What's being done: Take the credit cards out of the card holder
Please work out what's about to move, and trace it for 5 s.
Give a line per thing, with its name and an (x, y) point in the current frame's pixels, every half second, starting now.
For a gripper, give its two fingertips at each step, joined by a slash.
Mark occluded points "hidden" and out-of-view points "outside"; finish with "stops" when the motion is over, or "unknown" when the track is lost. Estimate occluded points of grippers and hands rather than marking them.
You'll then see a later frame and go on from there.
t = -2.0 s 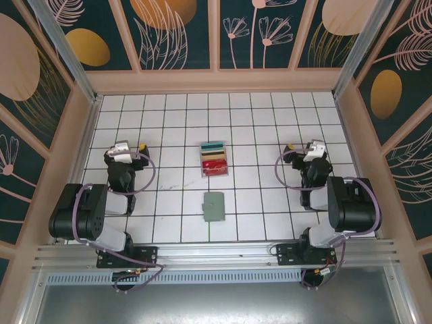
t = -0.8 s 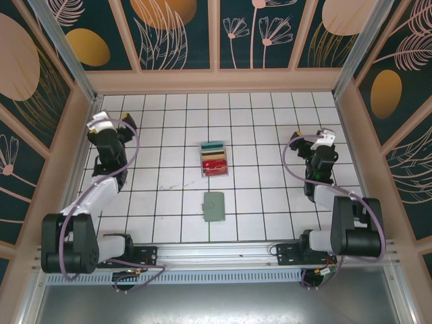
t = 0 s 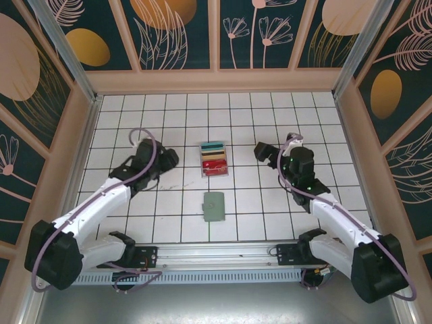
green card holder: (214, 207) (214, 207) (213, 207) (213, 208) (210, 206) (205, 202) (203, 199) (205, 198) (208, 195) stops
robot's left gripper: (153, 159)/(167, 151) (199, 184)/(213, 182) (206, 195)/(215, 195) (208, 195)/(214, 196) (207, 192)/(207, 192) (194, 184)/(195, 184) (198, 184)/(198, 184) (200, 183)/(200, 183) (190, 183)/(190, 183) (188, 187)/(188, 187) (196, 179)/(196, 178)
robot's right gripper: (260, 143)/(279, 147) (248, 160)/(268, 164) (249, 164)/(270, 169) (250, 165)/(270, 170) (246, 167)/(266, 172) (224, 176)/(237, 178) (213, 185)/(222, 188) (211, 187)/(216, 189) (217, 182)/(217, 182) (217, 184)/(218, 184) (213, 184)/(225, 185)

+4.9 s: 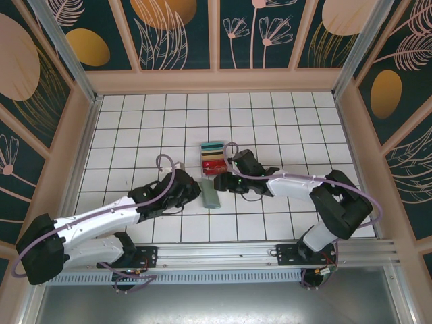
robot's left gripper: (194, 181)/(194, 181) (198, 178)/(198, 178) (198, 178)/(198, 178) (195, 180)/(195, 180) (192, 185)/(193, 185) (179, 184)/(198, 180) (190, 179)/(204, 174) (199, 189)/(210, 185) (200, 194)/(211, 190) (203, 192)/(215, 188) (197, 189)/(210, 185)
robot's right gripper: (215, 184)/(225, 184) (208, 184)/(221, 184) (207, 185)/(220, 184) (219, 183)/(221, 183) (230, 187)/(231, 187) (228, 187)/(233, 187) (232, 190)/(233, 190) stops

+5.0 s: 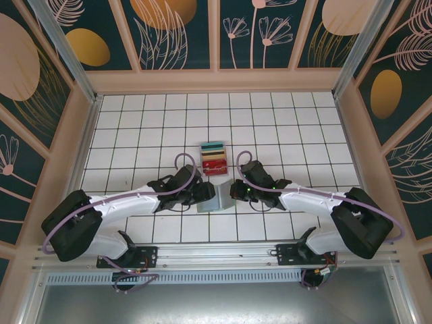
robot's left gripper: (197, 189)/(210, 185) (199, 192)/(211, 188) (204, 191)/(216, 187) (220, 183)/(231, 180) (206, 179)/(216, 176) (197, 189)/(198, 188) (201, 191)/(201, 191) stops
robot's right gripper: (231, 189)/(231, 189) (231, 189)/(231, 189) (231, 190)/(231, 190) (231, 189)/(234, 190) (233, 185)/(240, 186) (223, 189)/(224, 190) (219, 193)/(221, 193) (218, 195)/(220, 196) (216, 195)/(218, 196) (217, 195)/(217, 195) (221, 194)/(222, 194)

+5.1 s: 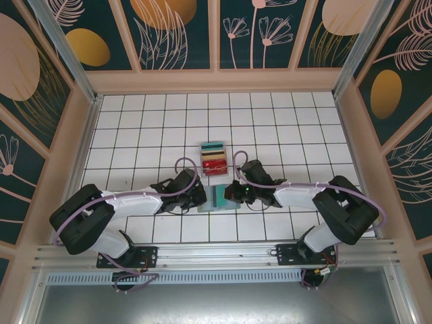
teal credit card: (220, 196) (233, 186) (231, 163) (219, 141) hidden hidden hidden (212, 146) stops
robot's left gripper: (201, 192)/(202, 192) (199, 192)/(199, 192) (184, 176)/(205, 169) (159, 170)/(180, 159) (154, 172)/(174, 160) (151, 175)/(170, 163) (150, 175)/(170, 163) (154, 176)/(174, 165) (183, 179)/(196, 173) (196, 191)/(208, 187) (199, 194)/(210, 190)
robot's right gripper: (224, 193)/(224, 193) (239, 186)/(239, 187) (236, 159)/(236, 159) (225, 144)/(225, 144) (220, 146)/(220, 146) (215, 147)/(216, 147) (215, 144)/(216, 137) (218, 135)/(223, 128) (228, 155)/(237, 152) (236, 192)/(244, 192) (233, 195)/(239, 195)

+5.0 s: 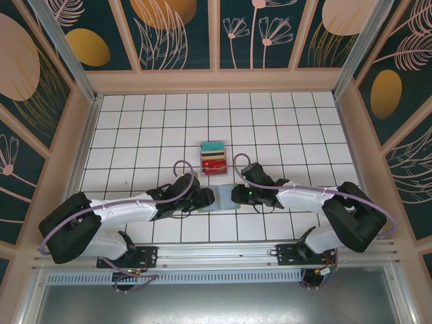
robot's left gripper: (199, 194)/(210, 190) (201, 196)/(212, 192) (209, 193)/(219, 190) (218, 186)/(226, 184) (201, 194)/(210, 192) (199, 195)/(208, 192) (200, 196)/(209, 193) (199, 193)/(209, 190) (197, 193)/(207, 191) (201, 193)/(210, 190) (201, 194)/(211, 192)

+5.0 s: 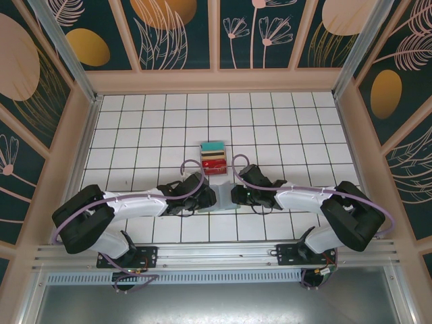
robot's left gripper: (201, 194)/(211, 192) (208, 194)/(219, 191) (219, 190)/(230, 188) (228, 185)/(238, 183) (224, 174)/(232, 172) (199, 190)/(201, 190) (201, 193)/(203, 193) stops
robot's right gripper: (232, 195)/(238, 195) (232, 195)/(238, 195) (232, 195)/(238, 195) (241, 186)/(249, 187) (240, 184)/(246, 185) (222, 190)/(225, 191) (218, 195)/(221, 195) (217, 195)/(220, 196) (218, 196)/(219, 196) (222, 194)/(222, 194) (221, 194)/(223, 195)

